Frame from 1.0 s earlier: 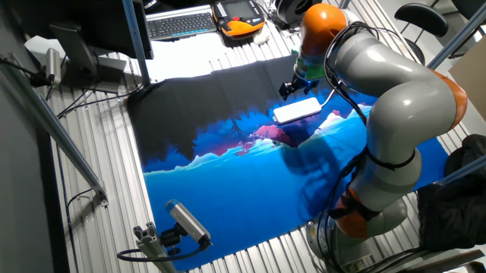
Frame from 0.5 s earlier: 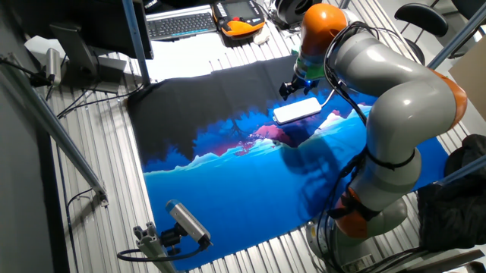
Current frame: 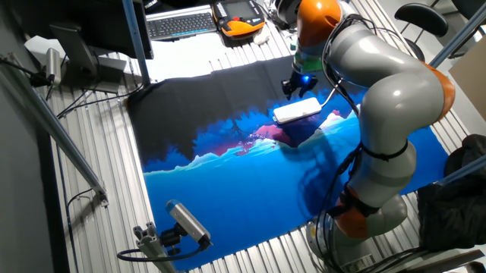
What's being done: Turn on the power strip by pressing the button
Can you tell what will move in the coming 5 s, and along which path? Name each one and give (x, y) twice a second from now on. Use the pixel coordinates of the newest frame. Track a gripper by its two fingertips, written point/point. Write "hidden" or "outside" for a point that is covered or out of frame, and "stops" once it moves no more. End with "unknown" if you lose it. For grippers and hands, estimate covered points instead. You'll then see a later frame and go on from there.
black robot gripper: (289, 99)/(301, 97) (293, 99)/(296, 98) (294, 99)/(295, 99) (294, 99)/(295, 98) (293, 95)/(295, 95) (292, 94)/(294, 94) (289, 98)/(291, 98) (288, 103)/(289, 103) (287, 108)/(289, 108) stops

